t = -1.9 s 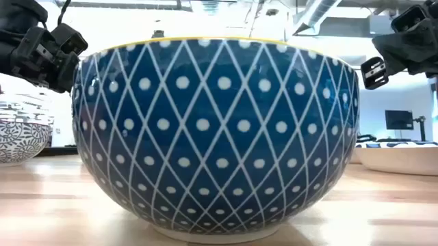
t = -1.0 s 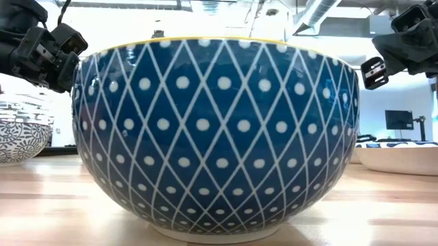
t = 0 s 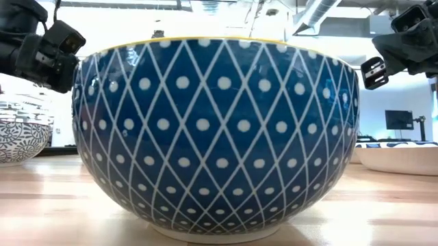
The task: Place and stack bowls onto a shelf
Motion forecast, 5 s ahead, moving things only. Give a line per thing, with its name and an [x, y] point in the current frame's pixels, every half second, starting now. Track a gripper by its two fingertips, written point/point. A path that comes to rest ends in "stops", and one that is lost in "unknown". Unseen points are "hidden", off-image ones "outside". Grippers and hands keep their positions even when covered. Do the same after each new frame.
robot's left gripper: [113, 87]/[113, 87] [115, 74]/[115, 74] [121, 86]/[121, 86] [123, 68]/[124, 62] [129, 101]/[133, 88] [150, 129]/[158, 118] [166, 163]/[181, 151] [187, 141]/[187, 140] [200, 54]/[200, 54] [194, 69]/[194, 68] [194, 82]/[195, 81]
robot's right gripper: [375, 45]/[373, 47] [357, 55]/[355, 56] [336, 61]/[336, 63] [338, 26]/[338, 28] [306, 28]/[307, 30] [305, 14]/[310, 28] [313, 34]/[321, 48] [313, 35]/[321, 49] [312, 34]/[320, 48] [309, 30]/[317, 45] [300, 38]/[309, 52]

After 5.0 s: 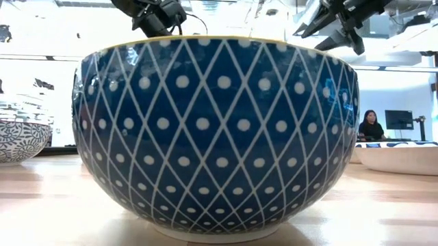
robot's left gripper: [194, 82]/[195, 81] [187, 79]/[197, 72] [164, 41]/[173, 34] [155, 11]/[164, 3] [138, 25]/[143, 21] [139, 18]/[141, 12] [138, 19]/[139, 12] [130, 23]/[131, 17] [132, 40]/[133, 35] [140, 46]/[143, 41] [145, 41]/[149, 34]
robot's right gripper: [300, 38]/[309, 52] [295, 30]/[304, 46] [295, 32]/[303, 47] [290, 35]/[298, 50] [282, 49]/[288, 58] [291, 48]/[296, 55] [300, 65]/[305, 71] [346, 85]/[352, 89] [376, 93]/[390, 99] [317, 79]/[330, 89] [263, 71]/[267, 78]

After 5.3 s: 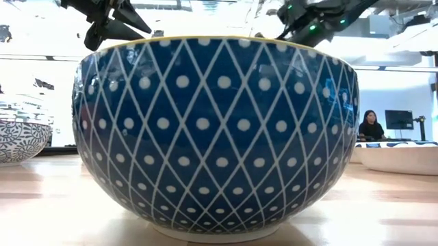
white bowl with blue interior: [413, 159] [413, 159] [413, 159] [413, 159] [413, 159] [413, 159] [413, 159] [407, 157] [350, 110] [281, 51] [217, 28]
robot's left gripper: [147, 38]/[151, 31] [144, 44]/[148, 38] [137, 65]/[142, 61] [156, 85]/[161, 82] [160, 50]/[165, 46] [159, 51]/[164, 47] [157, 55]/[161, 51] [156, 55]/[160, 52] [157, 55]/[161, 51] [157, 55]/[161, 51] [145, 60]/[149, 57]
robot's right gripper: [251, 80]/[254, 84] [234, 77]/[237, 81] [308, 69]/[312, 71] [366, 65]/[378, 74] [420, 118]/[428, 119] [396, 138]/[408, 134] [402, 154]/[411, 149] [402, 158]/[404, 157] [412, 109]/[413, 110] [311, 33]/[312, 34] [236, 47]/[237, 47]

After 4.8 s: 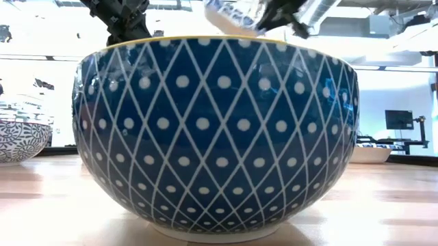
white bowl with blue interior: [240, 16] [183, 46] hidden hidden hidden hidden hidden hidden hidden hidden hidden
robot's left gripper: [155, 56]/[158, 52] [136, 66]/[139, 63] [134, 67]/[138, 65] [135, 66]/[139, 64] [138, 65]/[142, 62] [144, 74]/[148, 71] [164, 80]/[168, 78] [152, 75]/[156, 73] [147, 65]/[153, 60] [159, 62]/[166, 55] [161, 60]/[168, 54]
robot's right gripper: [253, 34]/[254, 35] [216, 57]/[217, 57] [211, 61]/[220, 69] [213, 63]/[223, 71] [211, 53]/[218, 59] [213, 79]/[217, 81] [227, 38]/[231, 42] [292, 44]/[296, 46] [338, 89]/[341, 91] [367, 118]/[367, 119] [357, 120]/[356, 119]

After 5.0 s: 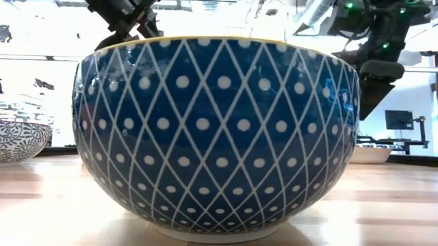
white bowl with blue interior: hidden hidden hidden hidden hidden [326, 87] [264, 48] [257, 28] [219, 2] hidden hidden
robot's left gripper: [161, 60]/[168, 54] [162, 54]/[169, 46] [188, 55]/[194, 43] [208, 64]/[215, 50] [216, 53]/[222, 38] [229, 43]/[238, 16] [225, 57]/[231, 44] [223, 25]/[223, 25] [168, 35]/[168, 35] [167, 66]/[171, 62] [159, 60]/[170, 51]
robot's right gripper: [357, 120]/[356, 119] [346, 128]/[350, 130] outside/[434, 128] outside outside [318, 75]/[318, 75] [289, 56]/[289, 57] outside/[284, 16] outside outside/[281, 3] [307, 46]/[316, 51]

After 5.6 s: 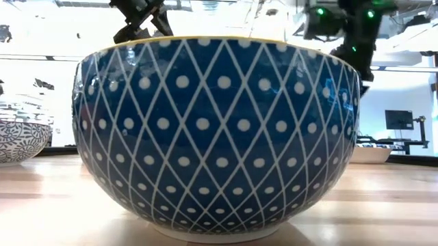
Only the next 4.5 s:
white bowl with blue interior: [363, 153] [364, 153] [364, 153] [369, 147] [361, 109] [284, 32] [265, 22] [251, 15] [245, 12] [210, 28]
robot's left gripper: [165, 51]/[176, 42] [166, 45]/[176, 36] [166, 45]/[176, 36] [168, 44]/[178, 34] [171, 39]/[181, 25] [178, 28]/[187, 11] [202, 8]/outside [212, 23]/[220, 3] [215, 14]/[215, 13] [188, 21]/[188, 21]
robot's right gripper: [339, 119]/[345, 116] [350, 140]/[354, 133] [357, 163]/[359, 154] [364, 160]/[364, 160] [353, 104]/[353, 104] [304, 39]/[304, 39] [290, 43]/[290, 42] [277, 32]/[277, 32] [274, 24]/[270, 21] outside

